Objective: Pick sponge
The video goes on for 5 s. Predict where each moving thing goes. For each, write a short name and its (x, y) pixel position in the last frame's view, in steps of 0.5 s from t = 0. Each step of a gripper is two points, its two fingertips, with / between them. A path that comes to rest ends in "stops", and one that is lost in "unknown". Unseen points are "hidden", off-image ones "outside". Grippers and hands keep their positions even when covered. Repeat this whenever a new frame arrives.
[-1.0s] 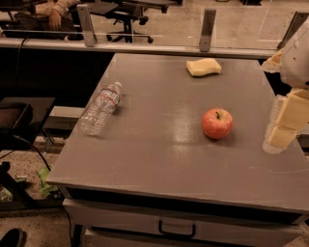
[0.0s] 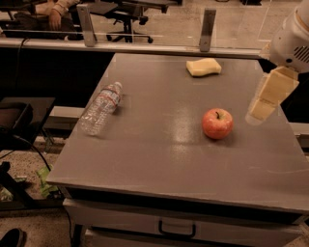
yellow sponge: (204, 68) (204, 68) (204, 68) (204, 68) (204, 68) (204, 68) (204, 68) (204, 68) (204, 68) (202, 67) (198, 62)
robot gripper: (253, 122)/(252, 110) (243, 105)/(243, 96) (234, 94)/(234, 87) (225, 89)/(226, 82) (218, 85)/(219, 78) (212, 81)/(213, 73) (205, 78)/(206, 68) (200, 77)/(200, 67) (197, 78)/(197, 68) (197, 77)/(197, 68) (195, 72)/(195, 63)

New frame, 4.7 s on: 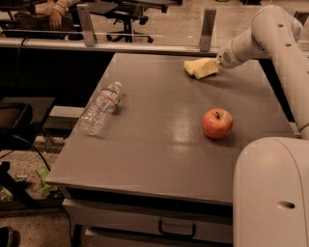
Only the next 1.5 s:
yellow sponge: (201, 67) (197, 59) (193, 52) (190, 47)
robot gripper: (197, 77)/(196, 68) (195, 69)/(194, 61) (192, 62)/(191, 53) (191, 57)/(190, 48)

